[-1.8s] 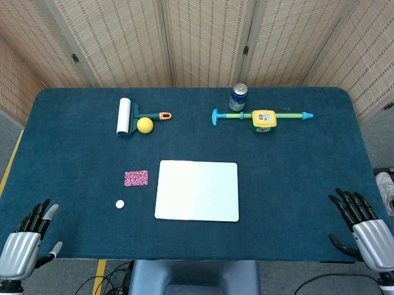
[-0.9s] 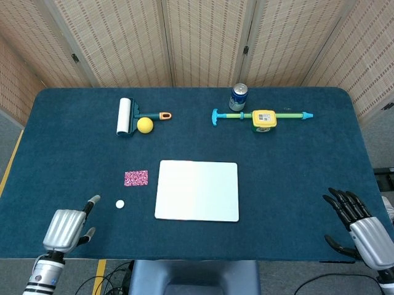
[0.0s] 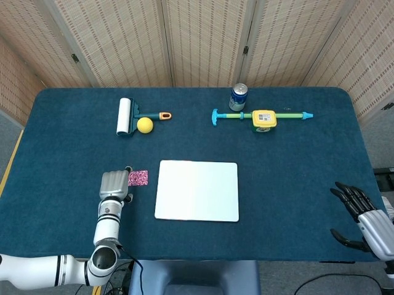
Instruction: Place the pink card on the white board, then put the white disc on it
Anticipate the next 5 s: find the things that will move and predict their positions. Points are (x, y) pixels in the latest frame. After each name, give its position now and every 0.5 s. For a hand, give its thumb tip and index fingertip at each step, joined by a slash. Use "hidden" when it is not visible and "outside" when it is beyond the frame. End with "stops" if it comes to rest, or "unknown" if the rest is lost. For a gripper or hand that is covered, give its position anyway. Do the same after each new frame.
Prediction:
pink patterned card: (136, 178) (136, 178) (136, 178) (136, 178) (136, 178) (136, 178) (136, 178) (136, 179) (143, 180) (163, 185) (185, 192)
left robot hand: (131, 195)/(130, 168) (135, 192)/(134, 166) (135, 190)/(134, 165) (135, 188)/(134, 164) (135, 188)/(135, 165) (135, 187)/(135, 166) (135, 186)/(134, 167) (135, 186)/(134, 168) (141, 186)/(141, 168) (159, 192)/(163, 171) (182, 199)/(186, 178)
right robot hand: (332, 230)/(331, 189) (336, 230)/(337, 189) (338, 229)/(340, 188) (338, 229)/(339, 188) (338, 228)/(340, 187) (339, 228)/(341, 187) (340, 229)/(341, 188) (339, 230)/(341, 188) (341, 231)/(343, 189) (340, 234)/(342, 192) (339, 240)/(337, 197)

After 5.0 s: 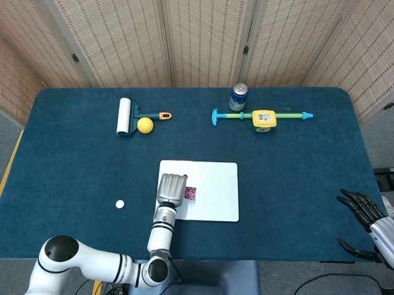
pink patterned card: (185, 192) (191, 192) (196, 192) stops
left robot hand: (182, 199)/(186, 178) (187, 200)/(192, 178) (192, 202)/(197, 177) (174, 207)/(177, 179) (149, 217)/(151, 191) (136, 216)/(137, 195) (129, 209)/(129, 192) (126, 210)/(127, 194) (124, 210)/(124, 196) stops
right robot hand: (339, 240)/(337, 197) (354, 235)/(359, 191) (365, 230)/(376, 187) (360, 231)/(368, 188) (349, 235)/(354, 192) (343, 236)/(346, 194) (341, 235)/(343, 194) (339, 235)/(341, 194) stops

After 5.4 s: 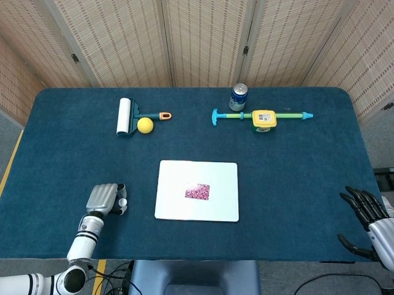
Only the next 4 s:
small white disc: (122, 202) (154, 199) (181, 195) hidden hidden (199, 191) stops
left robot hand: (125, 208)/(124, 195) (155, 205)/(157, 192) (181, 201)/(185, 188) (194, 198)/(198, 186) (201, 197)/(205, 185) (199, 196)/(204, 185) (198, 197)/(204, 184) (173, 202)/(181, 180) (104, 226)/(106, 193)
right robot hand: (339, 235)/(340, 194) (360, 230)/(372, 189) (380, 225)/(393, 184) outside outside outside (389, 222)/(393, 183) (375, 224)/(384, 183) (347, 230)/(351, 189)

